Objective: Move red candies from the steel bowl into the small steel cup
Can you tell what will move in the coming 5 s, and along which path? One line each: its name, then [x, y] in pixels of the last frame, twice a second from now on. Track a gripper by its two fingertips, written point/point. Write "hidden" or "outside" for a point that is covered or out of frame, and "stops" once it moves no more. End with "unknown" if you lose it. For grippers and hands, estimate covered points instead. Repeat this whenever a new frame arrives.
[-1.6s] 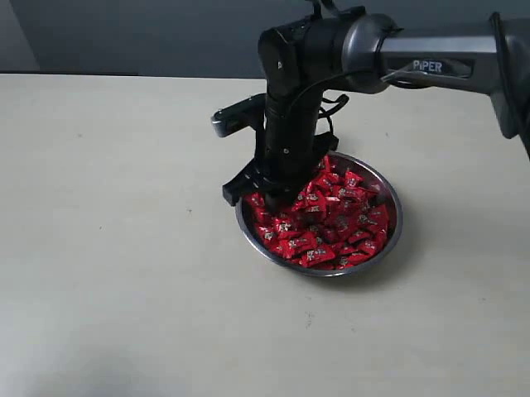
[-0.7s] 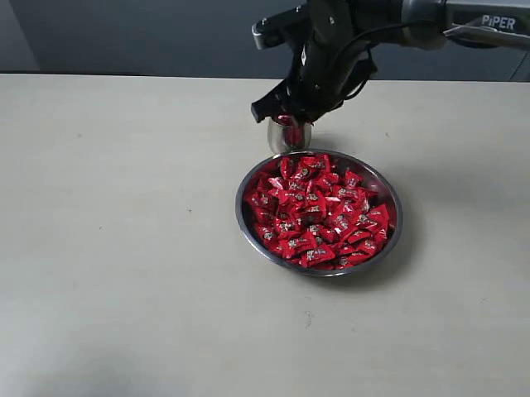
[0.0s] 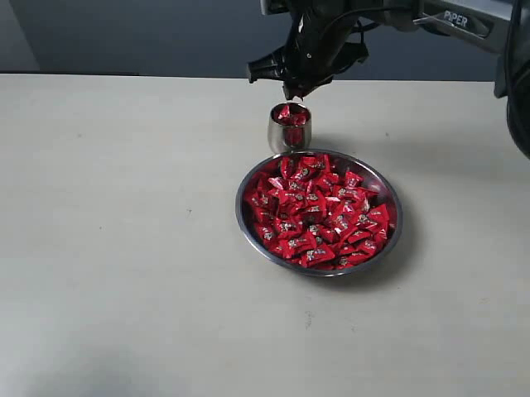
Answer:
red wrapped candy: [296, 93] [293, 102] [291, 108] [291, 110] [292, 112] [293, 114] [293, 115] [293, 115] [293, 115] hidden hidden
robot's right gripper: [287, 94]/[301, 92] [288, 114]/[301, 111] [282, 107]/[294, 104] [278, 111]/[301, 106] [279, 109]/[302, 103] [284, 99]/[308, 93] [287, 90]/[314, 85] [304, 83]/[333, 78] [337, 174]/[366, 169] [298, 211]/[320, 195] [315, 184]/[332, 164]

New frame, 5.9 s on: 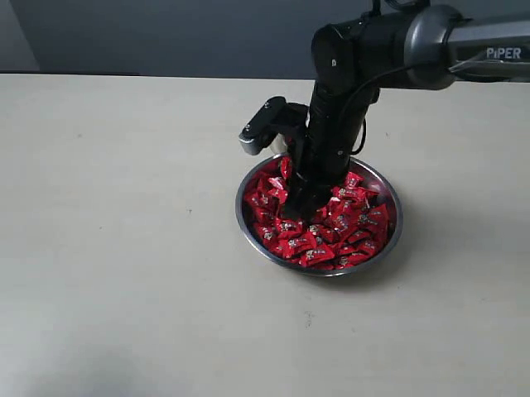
red wrapped candy: [313, 213] [313, 213] [313, 215] [318, 176] [321, 86] [301, 93] [295, 100] [294, 103] [292, 109] stops
robot's right gripper: [299, 219]/[312, 198] [302, 226]/[314, 205] [309, 209]/[309, 209] [325, 174]/[325, 173] [329, 71]/[329, 71] [303, 85]/[303, 85] [297, 91]/[297, 91] [297, 93]/[297, 93] [296, 101]/[296, 101] [295, 104]/[297, 103] [286, 109]/[302, 97]

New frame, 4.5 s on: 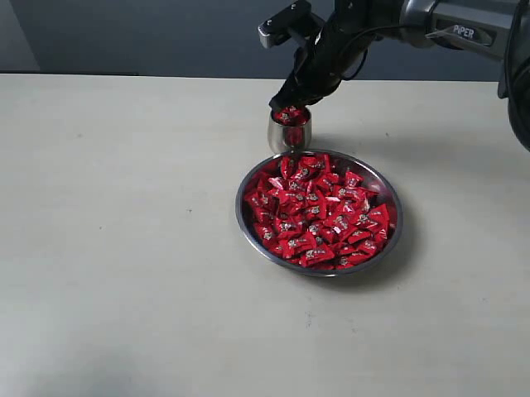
robot's right gripper: [295, 104]/[297, 103] [286, 109]/[302, 97] [290, 76]/[309, 64] [343, 60]/[343, 59] [443, 23]/[444, 23] outside outside outside outside outside outside

